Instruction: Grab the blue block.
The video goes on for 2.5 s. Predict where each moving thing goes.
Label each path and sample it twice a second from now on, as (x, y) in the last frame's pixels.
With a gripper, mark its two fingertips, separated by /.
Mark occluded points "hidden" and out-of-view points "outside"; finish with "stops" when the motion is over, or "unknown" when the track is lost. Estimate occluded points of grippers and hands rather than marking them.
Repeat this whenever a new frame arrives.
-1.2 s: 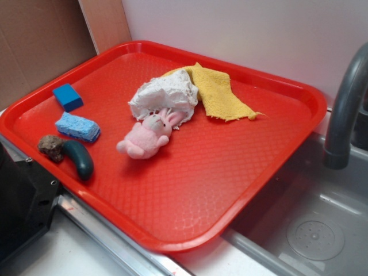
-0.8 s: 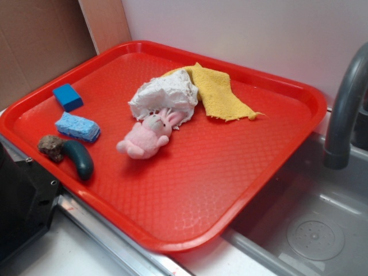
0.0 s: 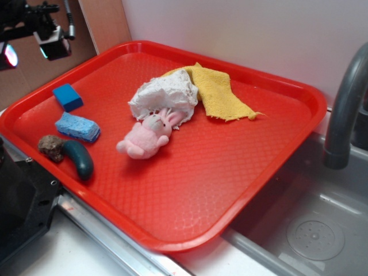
blue block: (68, 97) (68, 97) (70, 94) (82, 77) (96, 52) (131, 2)
robot's right gripper: (14, 60)/(57, 53) (34, 89)/(69, 68) (60, 98)/(95, 83) (66, 106)/(94, 96) (94, 65)/(115, 63) outside/(145, 4)

